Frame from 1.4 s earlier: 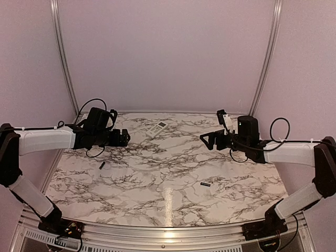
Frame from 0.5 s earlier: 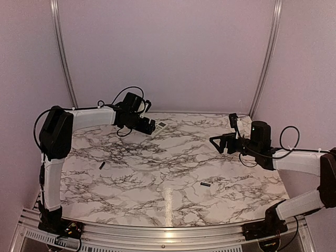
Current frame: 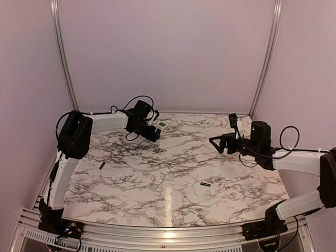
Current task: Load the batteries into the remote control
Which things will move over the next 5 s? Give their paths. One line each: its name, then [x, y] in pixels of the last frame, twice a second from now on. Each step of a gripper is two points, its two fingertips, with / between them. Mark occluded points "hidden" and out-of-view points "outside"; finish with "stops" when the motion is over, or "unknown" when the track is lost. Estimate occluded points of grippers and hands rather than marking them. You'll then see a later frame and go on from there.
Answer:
white remote control: [156, 129] [154, 130] [151, 131] [149, 134] [150, 148] [150, 162] [150, 184] [151, 199] [153, 204] [154, 203] [158, 197]
robot's left gripper: [144, 131]/[158, 137] [145, 132]/[159, 138] [146, 130]/[155, 133] [142, 138]/[150, 141] [139, 149]/[146, 151] [143, 168]/[147, 170] [140, 186]/[138, 188] [140, 208]/[137, 210] [144, 208]/[139, 209] [144, 211]/[139, 211] [143, 179]/[141, 186]
robot's right gripper: [210, 140]/[222, 137] [210, 140]/[222, 137] [210, 139]/[222, 136] [209, 138]/[221, 136] [208, 140]/[217, 134] [200, 160]/[203, 143] [183, 187]/[184, 162] [176, 212]/[170, 185] [173, 212]/[169, 194] [170, 208]/[168, 202] [171, 205]/[170, 201]

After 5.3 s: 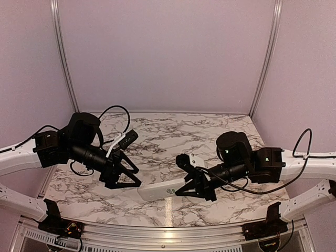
white remote control: [162, 190] [164, 188] [165, 186] [166, 183] [170, 158] [174, 152] [177, 149] [183, 145] [186, 142] stops
white battery cover: [146, 194] [148, 193] [149, 192] [150, 191] [157, 172] [162, 167] [166, 164] [172, 159] [175, 155] stops
robot's left gripper: [138, 172]/[140, 185] [147, 190]/[148, 204] [152, 198]/[151, 203] [156, 192]/[156, 194] [164, 166]/[164, 168] [168, 161]/[168, 163] [171, 161]/[171, 162] [168, 155]/[168, 155] [175, 160]/[175, 157] [178, 153]/[178, 150] [178, 153]/[178, 152]
robot's right gripper: [176, 194]/[176, 190] [177, 195]/[177, 192] [177, 197]/[176, 195] [185, 181]/[180, 167] [182, 160]/[182, 148] [178, 144]/[178, 140] [177, 141]/[177, 140] [185, 137]/[185, 137] [190, 134]/[191, 134] stops

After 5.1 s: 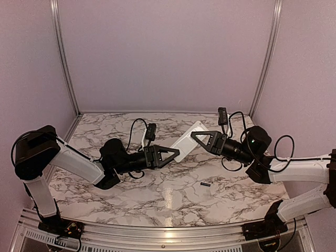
robot's left gripper: [178, 153]/[178, 152] [178, 153]/[180, 149] [180, 151]/[180, 149] [179, 152]/[181, 148] [179, 152]/[181, 149] [179, 153]/[181, 150] [178, 153]/[179, 152] [177, 153]/[178, 152] [177, 152]/[177, 151] [176, 151]/[179, 146] [179, 150]/[183, 145]

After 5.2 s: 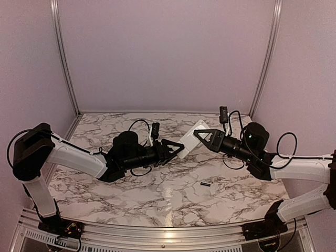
white remote control: [192, 139] [191, 142] [192, 141] [192, 140] [193, 138] [199, 132] [210, 131] [211, 136] [208, 143] [205, 148] [199, 154]
white battery cover: [182, 151] [182, 154] [183, 152] [183, 151] [183, 149] [180, 147] [169, 152] [165, 158] [160, 167] [158, 170] [158, 170]
robot's left gripper: [179, 151]/[183, 146] [179, 153]/[182, 149] [178, 153]/[182, 149] [178, 153]/[180, 150] [178, 153]/[179, 152] [175, 148]/[176, 147] [169, 145]/[169, 145] [168, 152]/[168, 152] [160, 168]/[160, 168] [157, 168]/[162, 166] [141, 152]/[154, 150]
robot's right gripper: [194, 132]/[195, 132] [194, 135]/[195, 135] [195, 134]/[196, 134] [196, 133]/[197, 133] [196, 133]/[197, 133] [199, 127]/[200, 127] [214, 124]/[215, 125] [214, 130]/[214, 131] [210, 137]/[211, 137] [207, 142]/[207, 142] [201, 148]/[202, 148]

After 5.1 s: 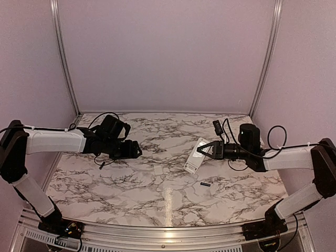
white remote control: [197, 155] [194, 160] [193, 161] [191, 162] [191, 162] [191, 163] [188, 163] [185, 164] [181, 164] stops
small black battery: [102, 165] [102, 165] [102, 165] [103, 165] [128, 173] [146, 178] [149, 178] stops
robot's left gripper: [127, 154]/[141, 153] [96, 159]/[109, 160] [98, 163]/[105, 164] [102, 165]/[104, 165] [132, 175]/[133, 176] [147, 178]/[149, 178] [145, 177]/[151, 178] [147, 160]/[158, 164] [171, 160]/[175, 165] [177, 164]/[178, 165] [177, 161]/[178, 162]
robot's right gripper: [198, 150]/[198, 150] [194, 154]/[194, 154] [192, 154]/[192, 154] [190, 155]/[190, 155] [190, 157]/[191, 157] [190, 157]/[191, 157] [190, 157]/[191, 157] [187, 158]/[188, 158] [178, 159]/[178, 159] [178, 156]/[177, 155] [180, 152]/[178, 151]

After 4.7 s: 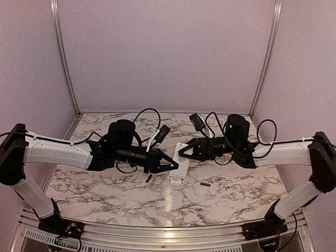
white remote control: [180, 164] [180, 161] [183, 158] [189, 157] [192, 160] [193, 160] [193, 161] [187, 165] [172, 169] [165, 170] [164, 171]
small black battery: [149, 178] [149, 178] [149, 178] [149, 178] [149, 178] [149, 178] [148, 178] [148, 170] [157, 162] [169, 183] [169, 185]
robot's left gripper: [177, 165]/[178, 166] [178, 159]/[178, 160] [158, 148]/[165, 153] [142, 169]/[147, 173] [144, 172]/[149, 176] [147, 174]/[151, 177] [148, 176]/[150, 178] [145, 177]/[147, 178] [157, 162]/[157, 164] [169, 183]/[169, 186] [169, 184]/[169, 186]
robot's right gripper: [179, 154]/[177, 152] [179, 151]/[178, 151] [180, 153]/[179, 153] [188, 150]/[189, 151] [190, 153]/[191, 153] [191, 152]/[192, 152] [191, 153]/[192, 153] [187, 154]/[188, 154] [171, 162]/[171, 162] [163, 163]/[163, 163] [161, 164]/[162, 165]

